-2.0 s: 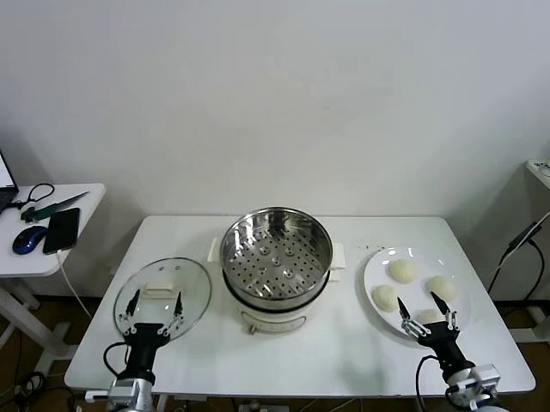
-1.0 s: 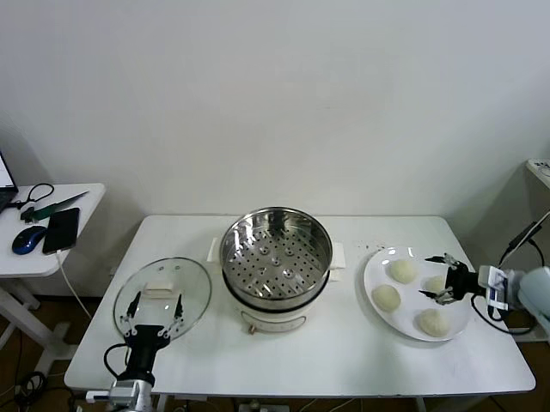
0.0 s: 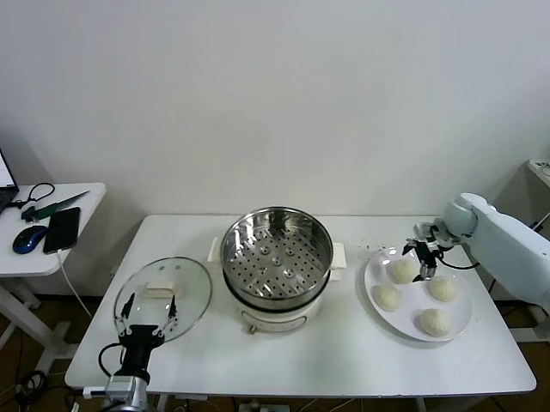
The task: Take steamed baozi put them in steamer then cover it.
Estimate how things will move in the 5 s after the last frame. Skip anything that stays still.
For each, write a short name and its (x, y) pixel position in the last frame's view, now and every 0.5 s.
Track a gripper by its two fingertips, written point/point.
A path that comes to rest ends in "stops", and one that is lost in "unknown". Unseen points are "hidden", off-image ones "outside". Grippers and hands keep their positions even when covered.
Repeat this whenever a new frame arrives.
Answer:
white steamed baozi: (402, 271) (402, 271) (402, 269) (401, 258) (366, 222) (322, 200) (282, 224) (280, 233) (279, 239) stops
robot's left gripper: (133, 294)/(173, 296) (133, 297)/(172, 299) (133, 299)/(172, 300) (132, 300)/(171, 301) (136, 301)/(175, 303) (138, 303)/(177, 305) (132, 303)/(172, 304) stops
robot's right gripper: (404, 257)/(413, 284) (403, 259)/(413, 285) (402, 261)/(411, 283) (398, 243)/(408, 264) (354, 189)/(374, 207) (291, 199)/(318, 208) (266, 227)/(293, 229) (264, 238)/(293, 240) (264, 231)/(295, 232) (301, 199)/(328, 219) (372, 232)/(384, 262)

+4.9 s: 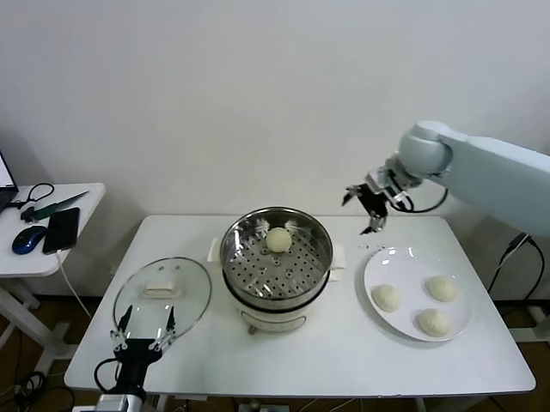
white steamed baozi: (386, 298) (386, 298) (386, 297) (386, 296) (387, 289) (372, 243) (322, 208) (284, 219) (264, 247) (252, 265) (252, 267)
robot's left gripper: (131, 306)/(172, 307) (130, 308)/(171, 308) (129, 313)/(170, 313) (130, 314)/(170, 314) (131, 313)/(171, 314) (138, 314)/(178, 314) (147, 312)/(186, 314) (149, 308)/(188, 312) (148, 309)/(187, 312) (150, 306)/(188, 310) (152, 305)/(190, 309)
robot's right gripper: (362, 220)/(376, 250) (391, 265)/(401, 295) (390, 284)/(398, 313) (385, 285)/(393, 313) (387, 282)/(393, 306) (369, 220)/(374, 244) (309, 191)/(313, 217) (263, 220)/(268, 245) (255, 248)/(260, 273) (253, 252)/(259, 282) (280, 230)/(288, 260)

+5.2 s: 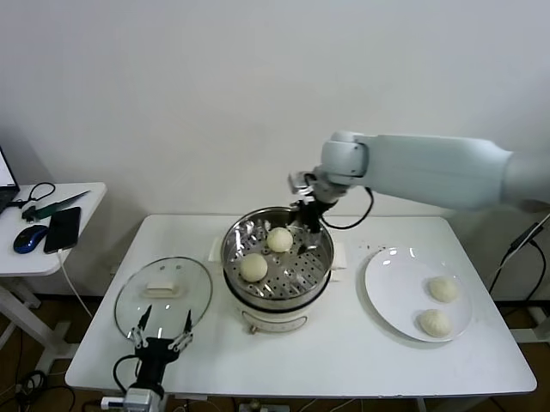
white steamed baozi: (434, 323) (434, 323) (434, 323) (434, 322) (433, 320) (431, 309) (399, 243) (341, 211) (300, 247) (287, 278) (286, 281)
robot's left gripper: (151, 306)/(189, 310) (149, 306)/(188, 310) (149, 307)/(188, 311) (150, 310)/(188, 313) (151, 311)/(188, 315) (151, 310)/(189, 314) (152, 311)/(190, 315) (154, 314)/(192, 318) (153, 315)/(190, 319) (149, 318)/(187, 321) (150, 319)/(187, 323)
robot's right gripper: (305, 225)/(315, 256) (376, 252)/(387, 284) (421, 289)/(433, 321) (432, 305)/(445, 337) (430, 309)/(441, 337) (425, 298)/(437, 324) (385, 222)/(407, 241) (315, 205)/(344, 213) (281, 255)/(310, 256) (270, 283)/(300, 282) (267, 281)/(302, 279)

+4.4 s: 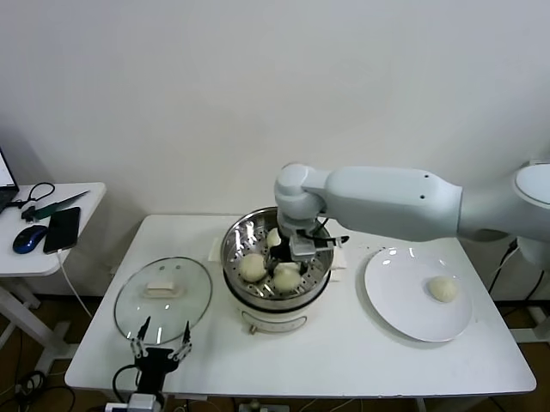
white steamed baozi: (442, 288) (442, 288) (442, 288) (442, 288) (442, 288) (442, 288) (442, 288) (440, 284) (429, 261) (418, 239) (376, 201)
robot's left gripper: (150, 318)/(188, 321) (150, 319)/(187, 323) (153, 318)/(190, 322) (148, 314)/(186, 317) (142, 312)/(181, 315) (140, 314)/(179, 316) (141, 316)/(179, 318) (140, 320)/(179, 322) (140, 320)/(179, 322) (145, 318)/(183, 320) (157, 309)/(195, 312)
robot's right gripper: (271, 279)/(301, 278) (267, 284)/(302, 283) (276, 246)/(310, 251) (342, 203)/(363, 230) (414, 234)/(424, 264) (448, 266)/(455, 295) (446, 275)/(453, 304) (441, 275)/(450, 303) (439, 276)/(447, 301) (426, 242)/(432, 266) (372, 191)/(375, 216)

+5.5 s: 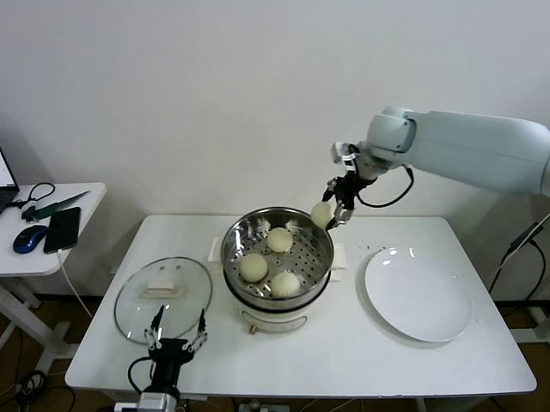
white steamed baozi: (323, 215) (308, 239) (307, 256) stops
robot's left gripper: (164, 306)/(202, 309) (162, 306)/(201, 309) (161, 306)/(199, 308) (162, 307)/(200, 309) (157, 306)/(195, 308) (148, 302)/(188, 305) (135, 287)/(173, 298) (152, 276)/(165, 299) (165, 280)/(167, 302) (161, 266)/(162, 288) (161, 260)/(163, 281)
robot's right gripper: (324, 208)/(328, 234) (309, 230)/(314, 256) (307, 245)/(314, 271) (308, 240)/(315, 268) (311, 211)/(316, 242) (316, 188)/(306, 219) (357, 192)/(334, 214) (399, 224)/(370, 238) (421, 261)/(391, 271) (427, 273)/(396, 283) (426, 280)/(396, 290)

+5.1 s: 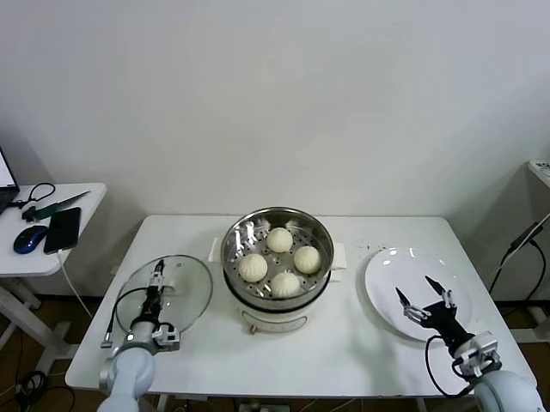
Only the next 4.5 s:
glass lid with white handle: (164, 297) (155, 293) (146, 289) (142, 282) (163, 260) (220, 247) (267, 247) (279, 251) stops
robot's left gripper: (161, 260)/(163, 279) (163, 267)/(164, 273) (153, 264)/(153, 266) (132, 250)/(133, 252) (148, 223)/(149, 225) (219, 210)/(220, 213) (266, 208)/(267, 211) (282, 215)/(282, 218) (278, 218)/(279, 220) (278, 220)/(278, 222)

